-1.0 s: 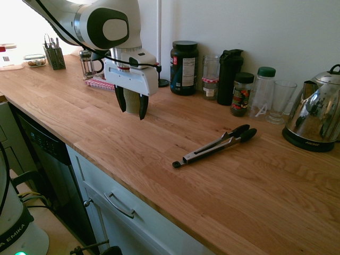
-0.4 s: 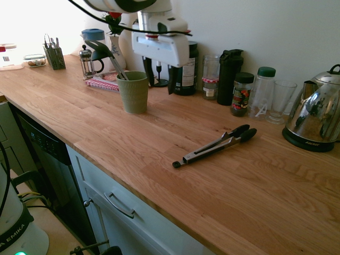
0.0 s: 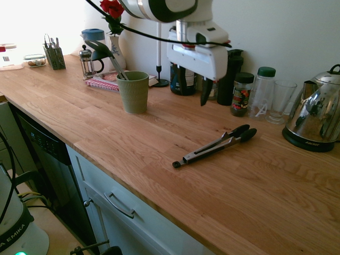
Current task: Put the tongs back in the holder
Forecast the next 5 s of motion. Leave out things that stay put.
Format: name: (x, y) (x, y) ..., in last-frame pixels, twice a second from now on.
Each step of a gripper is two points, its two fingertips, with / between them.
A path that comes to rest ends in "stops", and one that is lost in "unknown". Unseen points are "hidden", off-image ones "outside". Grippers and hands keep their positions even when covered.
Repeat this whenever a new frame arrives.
metal tongs with black tips: (218, 145) (218, 145) (218, 145) (217, 143) (215, 141) (214, 141) (214, 115) (195, 84) (170, 53) (146, 26) (151, 39)
gripper: (208, 107)/(190, 97) (224, 133)/(206, 122) (224, 140)/(206, 127) (223, 138)/(209, 128) (221, 137)/(214, 132) (219, 134)/(218, 134) (219, 111)/(219, 111) (192, 44)/(192, 44) (156, 19)/(156, 19) (147, 20)/(147, 20) (150, 32)/(150, 32)

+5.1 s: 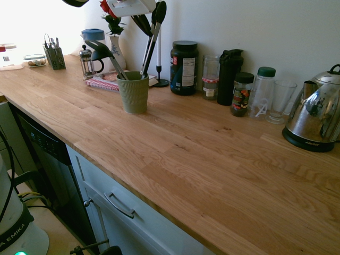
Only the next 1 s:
metal tongs with black tips: (151, 40) (149, 56) (147, 63)
gripper: (150, 34)/(150, 34) (149, 50)/(149, 50) (144, 55)/(144, 55)

